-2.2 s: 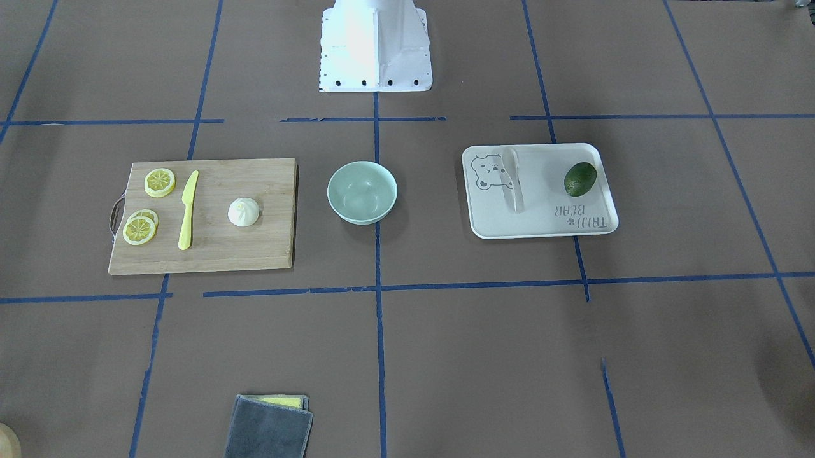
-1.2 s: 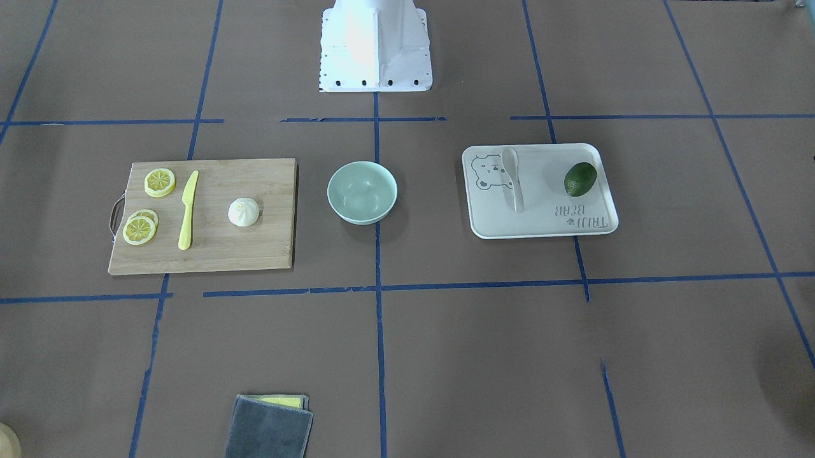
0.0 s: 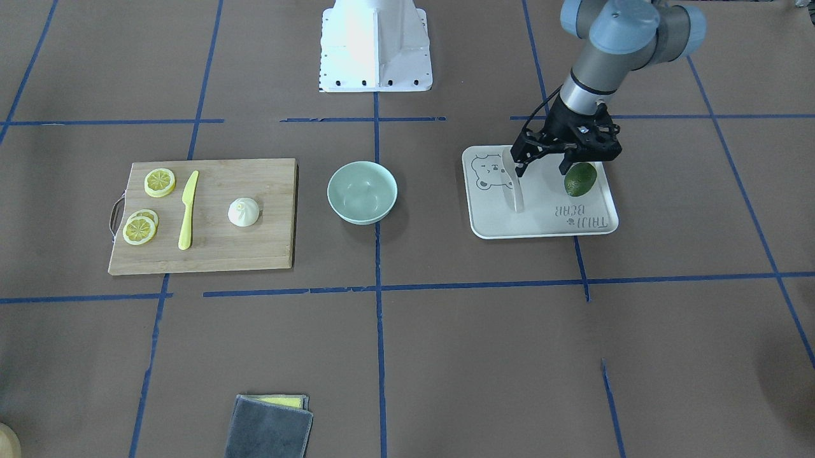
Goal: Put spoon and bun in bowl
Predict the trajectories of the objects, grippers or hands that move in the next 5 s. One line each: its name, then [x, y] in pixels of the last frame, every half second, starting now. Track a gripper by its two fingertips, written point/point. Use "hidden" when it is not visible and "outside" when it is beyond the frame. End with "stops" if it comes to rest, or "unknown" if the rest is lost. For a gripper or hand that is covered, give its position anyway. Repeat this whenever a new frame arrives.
white spoon: [512, 177] [512, 177] [512, 177] [512, 177] [512, 177] [512, 177] [490, 181] [445, 189] [399, 198] [373, 203] [369, 205]
robot's left gripper: [561, 173]/[520, 174] [537, 182]/[501, 186] [531, 188]/[498, 192] [527, 189]/[500, 192] [525, 189]/[503, 192] [517, 189]/[510, 190] [500, 179]/[492, 180] [440, 196]/[433, 197] [397, 205]/[390, 205] [367, 206]/[360, 206] [389, 221]/[364, 223]
robot's right gripper: outside outside outside outside outside outside [43, 175]/outside [145, 193]/[97, 194] [224, 207]/[178, 207] [249, 210]/[204, 210] [260, 208]/[216, 207]

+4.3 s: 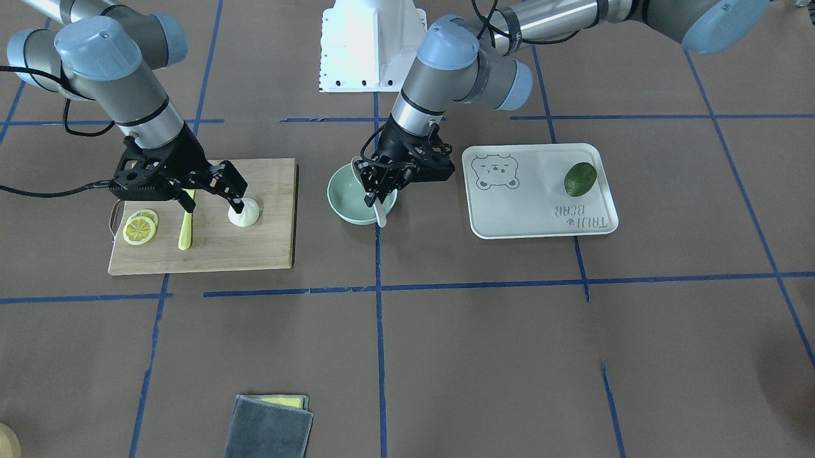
round white bun: [243, 211] [243, 211] [243, 211] [243, 211] [270, 204] [298, 198] [324, 191] [346, 185] [353, 184] [349, 189] [351, 192]
robot's left gripper: [376, 203]/[369, 204] [370, 214]/[362, 215] [415, 219]/[375, 224] [449, 216]/[411, 221] [492, 219]/[454, 223] [583, 220]/[541, 222] [690, 219]/[641, 219] [775, 216]/[717, 213] [808, 212]/[748, 209] outside/[761, 200] outside/[763, 194]
robot's right gripper: [241, 210]/[196, 209] [255, 208]/[211, 207] [263, 210]/[220, 209] [258, 215]/[223, 214] [248, 214]/[240, 213] [280, 201]/[272, 202] [332, 193]/[327, 193] [358, 186]/[353, 187] [383, 179]/[344, 185] [383, 178]/[339, 185] [343, 175]/[293, 178]

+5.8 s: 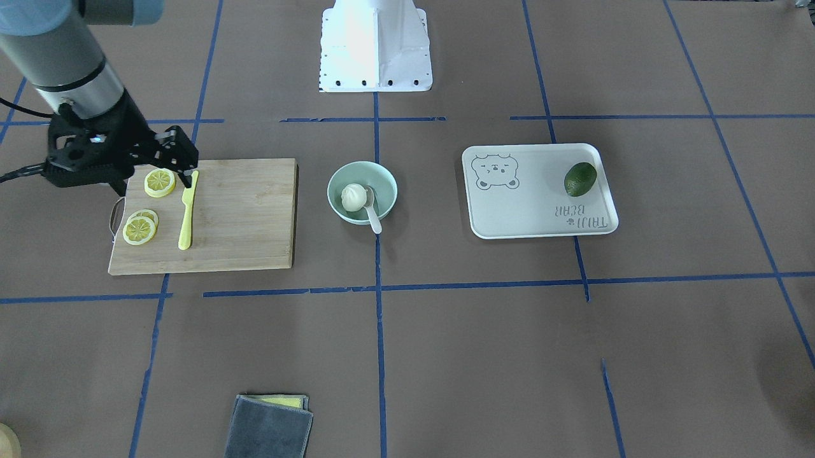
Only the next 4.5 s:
robot's right gripper: [195, 184]/[135, 191] [55, 184]/outside outside outside outside outside stops

